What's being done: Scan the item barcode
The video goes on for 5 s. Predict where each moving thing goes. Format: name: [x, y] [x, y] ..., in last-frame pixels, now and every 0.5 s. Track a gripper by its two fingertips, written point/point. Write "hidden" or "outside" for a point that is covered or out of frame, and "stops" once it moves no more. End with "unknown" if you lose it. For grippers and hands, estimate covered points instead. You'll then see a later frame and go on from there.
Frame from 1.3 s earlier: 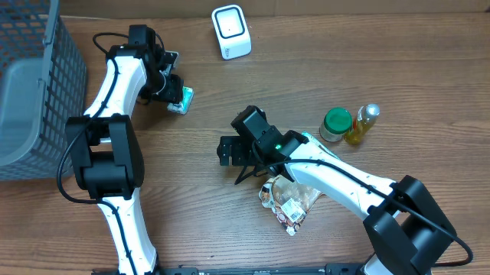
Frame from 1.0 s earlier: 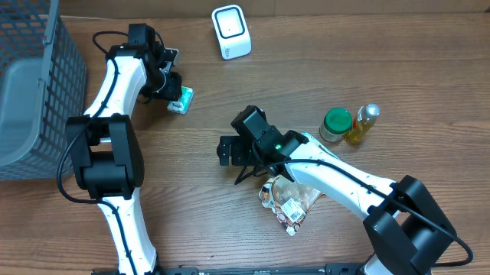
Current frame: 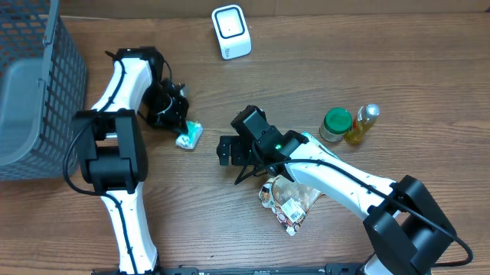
small teal tissue pack: [189, 135] [190, 144] [191, 154] [192, 163] [194, 163] [195, 163] [199, 164] [218, 164] [222, 163] [223, 163] [226, 163]
robot's left gripper: [186, 133]/[186, 133] [203, 138]/[203, 138] [190, 130]/[190, 130] [187, 161]/[187, 161] [182, 164]/[193, 161] [185, 163]/[190, 162] [192, 163]/[192, 163] [214, 162]/[214, 162] [217, 162]/[217, 162] [217, 162]/[218, 162] [222, 161]/[222, 161]
robot's right gripper: [222, 151]/[255, 151] [226, 153]/[260, 152] [227, 151]/[261, 154] [225, 152]/[259, 156] [224, 152]/[258, 156] [224, 152]/[258, 156] [234, 153]/[246, 154] [226, 158]/[243, 160] [225, 156]/[239, 158] [228, 161]/[243, 163] [229, 161]/[243, 164]

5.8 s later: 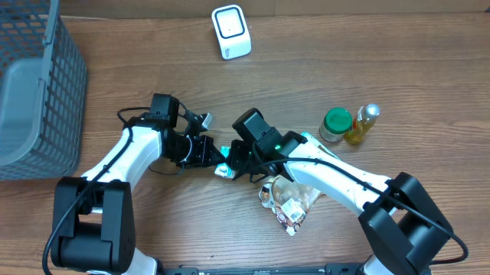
small teal tissue pack: [226, 163] [226, 162] [226, 160] [219, 155] [218, 155] [219, 156] [222, 155] [227, 152] [242, 150] [245, 153] [251, 160]
robot's left gripper: [222, 160]/[223, 160] [220, 160]/[223, 159] [212, 156]/[223, 155] [172, 153]/[194, 147] [156, 153]/[181, 144] [144, 153]/[178, 144] stops
robot's right gripper: [230, 162]/[236, 163] [232, 162]/[232, 162] [232, 159]/[232, 159] [225, 153]/[225, 153] [223, 156]/[223, 156] [225, 155]/[225, 155] [229, 160]/[230, 160] [223, 155]/[223, 155] [246, 149]/[246, 149] [246, 150]/[246, 150] [259, 160]/[259, 160]

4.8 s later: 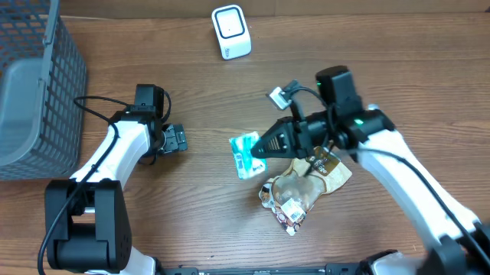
small teal tissue pack: [247, 155] [257, 168] [260, 173] [260, 173] [263, 183] [265, 188] [267, 182] [279, 158] [284, 144] [292, 93] [288, 47]
robot's right gripper: [252, 152]/[252, 152] [265, 167]/[265, 167] [265, 168]/[265, 168] [265, 168]/[265, 168] [269, 180]/[268, 180] [270, 187]/[270, 187] [267, 180]/[267, 180] [289, 149]/[289, 149] [288, 143]/[289, 142] [305, 90]/[305, 90] [295, 46]/[296, 47]

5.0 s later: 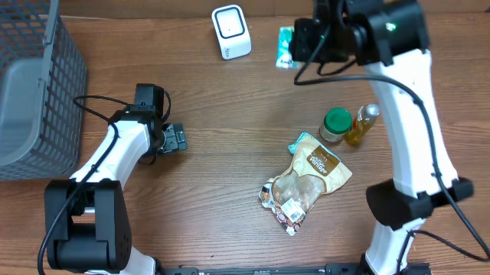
small teal tissue pack: [288, 47] [260, 95] [260, 95] hidden hidden hidden hidden hidden hidden [259, 106] [252, 85]
robot's right gripper: [295, 46]/[296, 47] [281, 18]/[285, 18] [263, 79]/[275, 78] [248, 94]/[259, 89] [248, 92]/[259, 86] [247, 92]/[257, 87] [248, 97]/[257, 92] [252, 100]/[262, 94] [258, 101]/[263, 98] [263, 105]/[263, 105] [253, 85]/[253, 85]

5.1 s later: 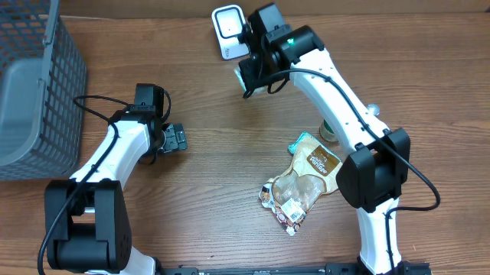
small teal tissue pack: [250, 79] [214, 48] [219, 33] [223, 17] [228, 13] [231, 16] [228, 30] [236, 75] [238, 104] [231, 110] hidden
robot's right gripper: [247, 78]/[247, 78] [218, 45]/[218, 45] [216, 13]/[216, 13] [229, 11]/[229, 11] [234, 16]/[234, 16] [235, 18]/[235, 18] [230, 24]/[230, 24] [247, 52]/[247, 52] [278, 113]/[282, 114] [248, 124]/[250, 124] [207, 139]/[208, 139]

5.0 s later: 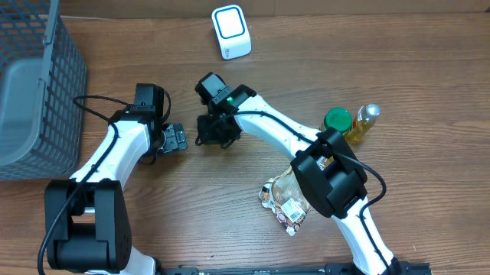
small teal tissue pack: hidden hidden hidden [242, 125] [259, 135] [276, 144] stops
robot's right gripper: [207, 139]/[208, 139] [211, 103]/[212, 103] [228, 108]/[233, 108] [247, 127]/[252, 126] [271, 143]/[279, 140] [254, 131]/[279, 125] [238, 125]/[272, 120] [234, 121]/[268, 116] stops

